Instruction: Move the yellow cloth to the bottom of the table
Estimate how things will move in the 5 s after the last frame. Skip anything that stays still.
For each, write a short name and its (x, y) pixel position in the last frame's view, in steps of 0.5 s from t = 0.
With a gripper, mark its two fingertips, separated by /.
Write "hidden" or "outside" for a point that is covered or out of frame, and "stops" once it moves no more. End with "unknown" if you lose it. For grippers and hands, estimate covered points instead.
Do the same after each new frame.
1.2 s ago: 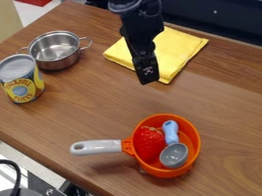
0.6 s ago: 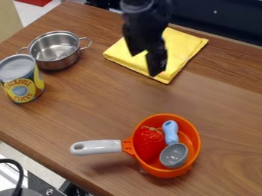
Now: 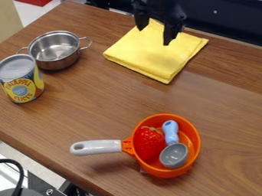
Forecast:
yellow cloth: (156, 50) (156, 50) (156, 50) (155, 52) (143, 68) (130, 85) (114, 102) (102, 108) (91, 115) (86, 117) (86, 117)
black robot gripper: (140, 30)/(166, 45) (149, 35)/(162, 42) (153, 45)/(157, 47) (146, 56)/(150, 58) (134, 71)/(139, 73) (120, 89)/(125, 90) (103, 106)/(107, 108) (91, 110)/(95, 112) (79, 114)/(83, 116) (70, 97)/(84, 101) (65, 66)/(95, 75)

